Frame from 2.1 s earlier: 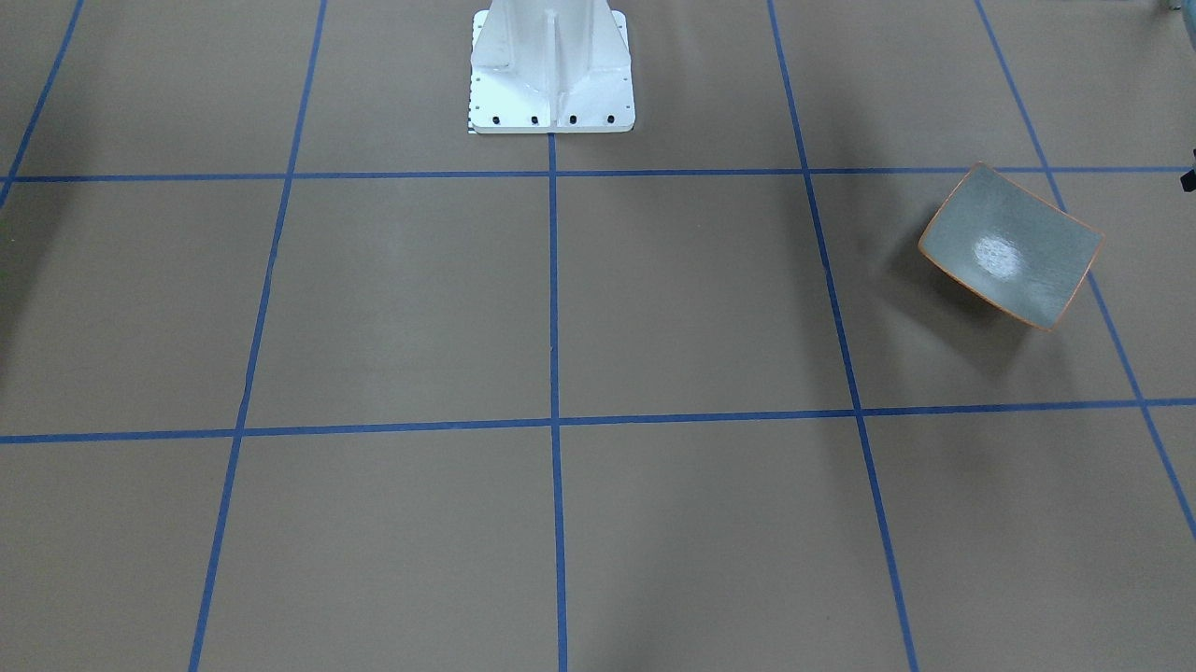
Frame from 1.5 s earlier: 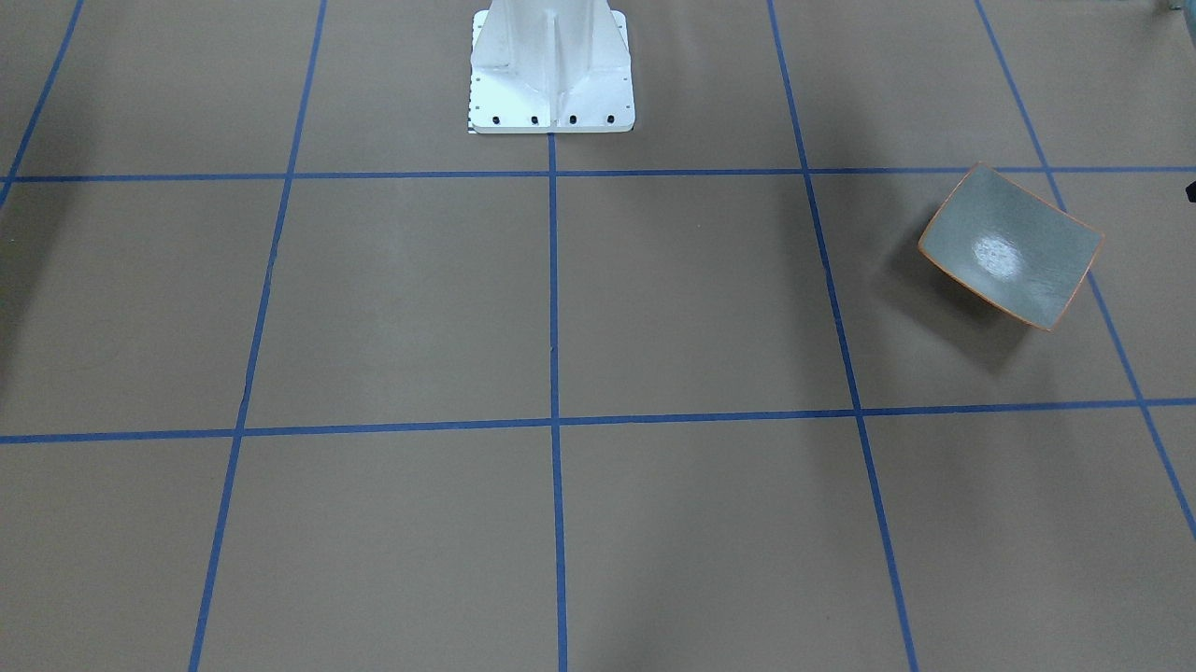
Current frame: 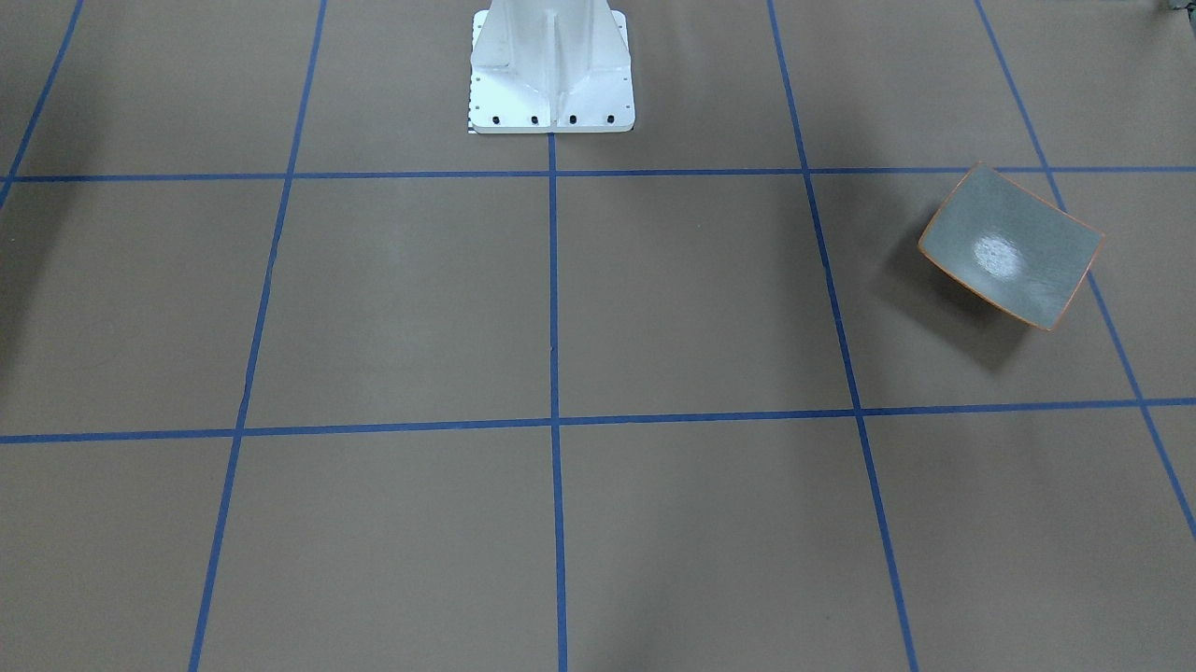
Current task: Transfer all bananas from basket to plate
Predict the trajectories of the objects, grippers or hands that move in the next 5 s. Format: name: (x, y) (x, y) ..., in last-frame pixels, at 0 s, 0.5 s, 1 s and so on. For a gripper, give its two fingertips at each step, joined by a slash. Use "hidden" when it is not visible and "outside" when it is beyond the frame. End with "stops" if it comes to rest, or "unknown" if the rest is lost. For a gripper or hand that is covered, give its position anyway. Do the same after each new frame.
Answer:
slender yellow banana: hidden hidden hidden hidden hidden hidden hidden hidden hidden (193, 373) (322, 340)
robot's left gripper: outside outside outside outside outside outside outside outside outside/(1181, 280) (1103, 334)/(1026, 298) (957, 303)/(902, 287)
robot's right gripper: outside outside outside outside outside outside outside outside (18, 367)/outside (247, 349)/(206, 368) (418, 312)/(379, 328)

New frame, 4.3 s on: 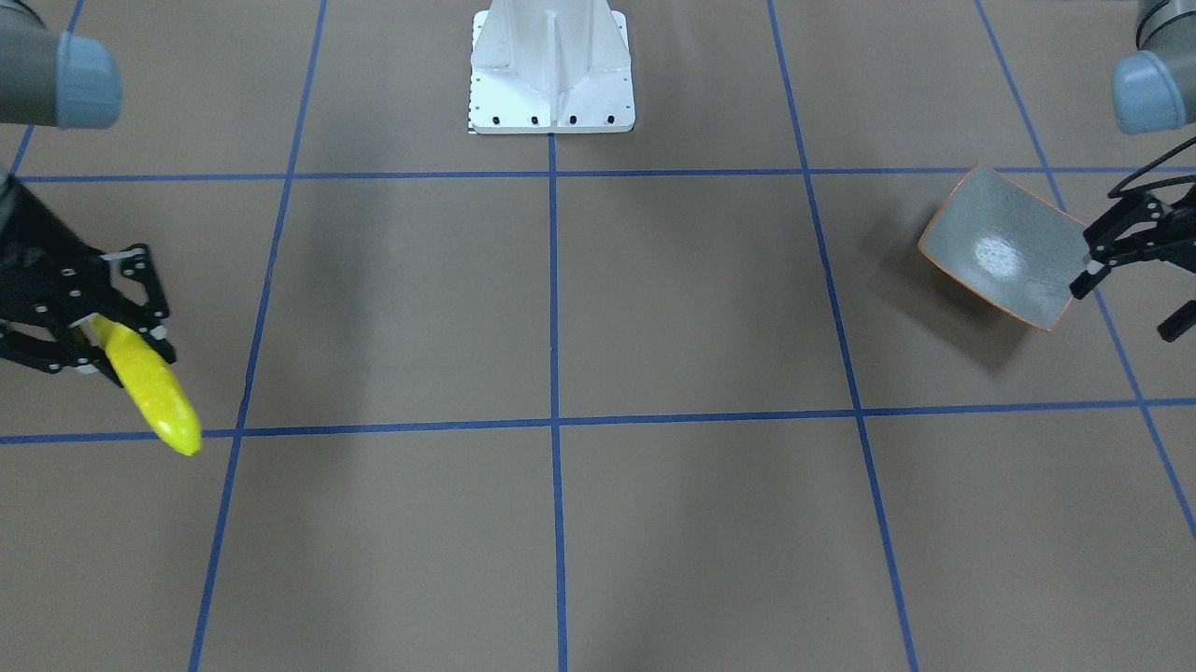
slender yellow banana: (149, 385) (278, 351) (407, 318) (536, 284) (572, 248) (581, 227) (586, 210) (591, 193) (587, 193) (584, 200) (626, 229)
robot's left gripper: (1159, 334)/(1075, 295) (1009, 315)/(947, 293) (835, 290)/(782, 283) (706, 259)/(651, 254) (660, 235)/(606, 225) (651, 236)/(599, 226) (634, 238)/(595, 231) (622, 238)/(602, 234) (621, 235)/(602, 231) (632, 244)/(613, 240) (686, 279)/(669, 276)
robot's right gripper: (173, 358)/(132, 380) (370, 324)/(330, 341) (487, 296)/(449, 310) (553, 279)/(519, 289) (586, 247)/(556, 255) (603, 221)/(574, 228) (611, 207)/(583, 214) (613, 191)/(581, 200) (603, 194)/(535, 212) (578, 194)/(500, 216) (530, 207)/(451, 232)

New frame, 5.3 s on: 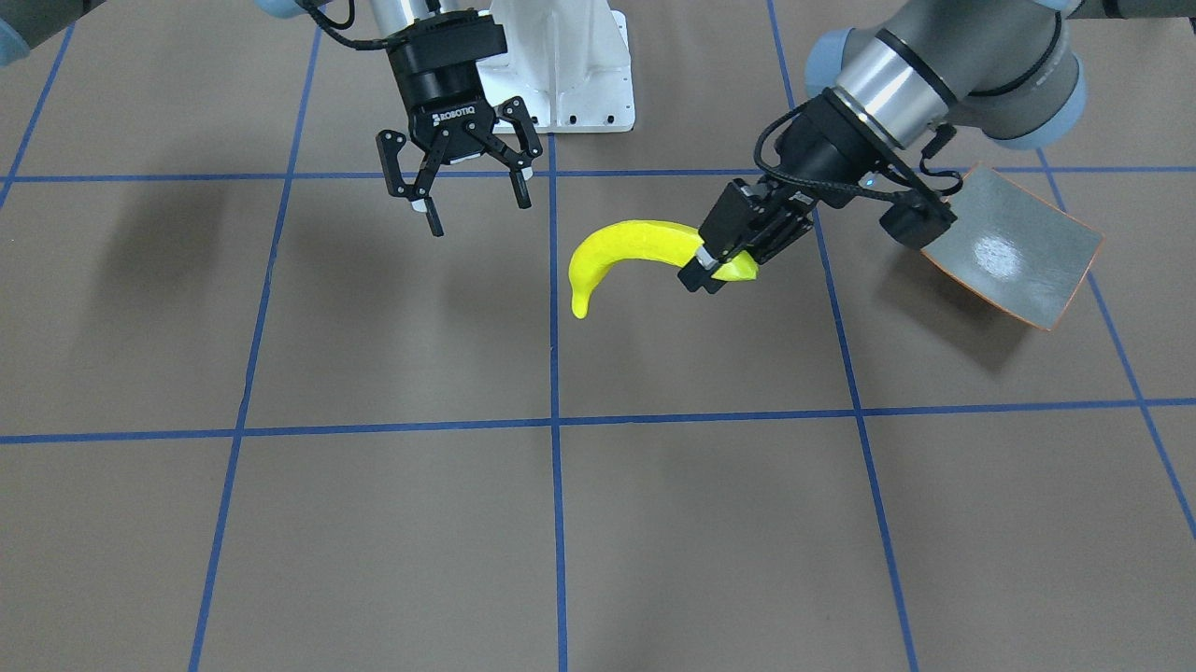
slender yellow banana: (652, 246) (791, 221) (899, 210) (987, 210) (1038, 215) (1026, 230) (1015, 243) stops
robot's left gripper: (740, 295)/(724, 293) (846, 268)/(832, 264) (946, 226)/(935, 220) (1063, 233)/(1055, 229) (1089, 245)/(1080, 241) (1095, 242)/(1079, 232) (1099, 241)/(1074, 216) (1095, 253)/(1065, 217) (1095, 263)/(1063, 226) stops
robot's right gripper: (491, 233)/(409, 261) (361, 296)/(270, 329) (180, 335)/(74, 373) (63, 333)/outside (52, 332)/outside (38, 333)/outside outside outside outside outside outside

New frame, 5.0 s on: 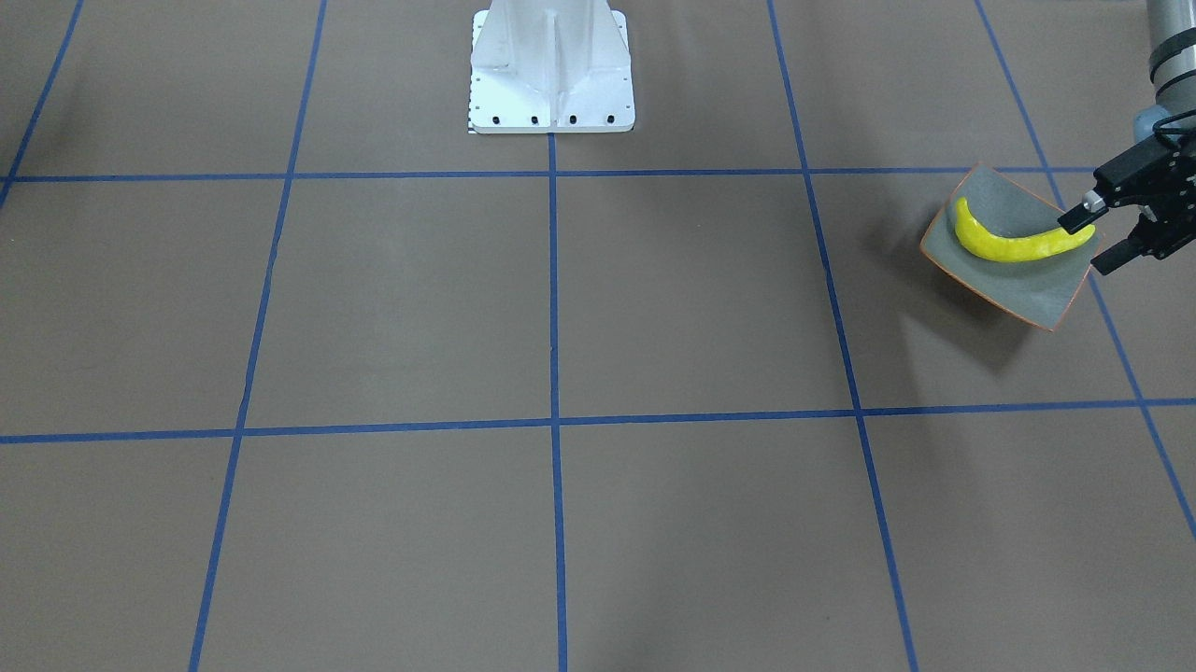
robot's left gripper: (1095, 269)/(1063, 230) (1095, 269)/(1063, 230) (1096, 270)/(1064, 231) (1096, 270)/(1064, 232) (1097, 272)/(1065, 234) (1096, 274)/(1065, 237) (1091, 316)/(1055, 281) (1068, 353)/(1021, 323) (929, 323)/(875, 280) (785, 290)/(732, 238) (702, 270)/(649, 214)
robot's right gripper: outside outside outside outside outside outside outside outside outside (100, 422)/(71, 419) (348, 379)/(319, 378)

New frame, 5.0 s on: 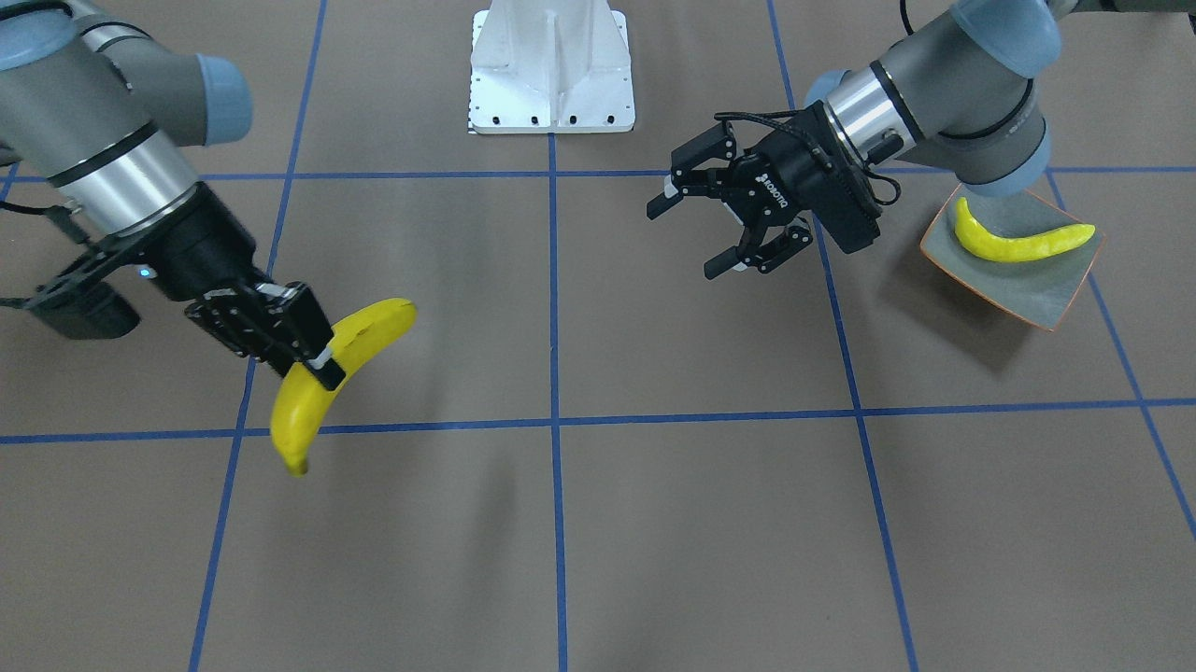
thick yellow banana: (329, 373) (417, 323) (504, 273) (577, 233) (593, 232) (657, 248) (763, 279) (945, 292) (996, 296) stops
robot's left gripper: (700, 269)/(647, 213) (674, 253)/(623, 195) (641, 223)/(595, 159) (628, 211)/(585, 145) (609, 196)/(584, 159) (620, 203)/(601, 175) (747, 244)/(729, 220) (955, 265)/(935, 239) (1023, 260)/(1004, 236) (1038, 273)/(1022, 249) (1052, 290)/(1031, 253)
robot's right gripper: (357, 373)/(328, 373) (499, 287)/(470, 295) (567, 248)/(538, 260) (593, 223)/(565, 237) (606, 211)/(577, 227) (591, 207)/(531, 242) (430, 308)/(368, 322) (246, 355)/(176, 360) (53, 338)/outside outside outside

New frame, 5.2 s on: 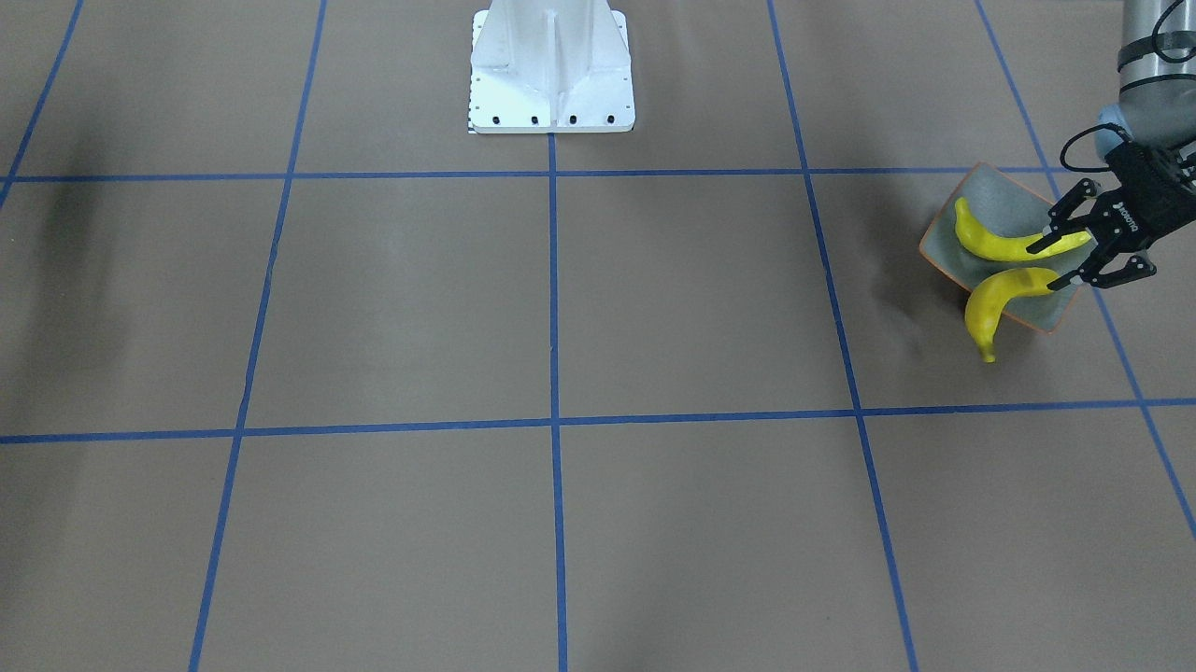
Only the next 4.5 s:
robot's left gripper: (1061, 296)/(1035, 251) (1070, 310)/(1036, 256) (1069, 331)/(1022, 271) (1063, 336)/(1013, 276) stops

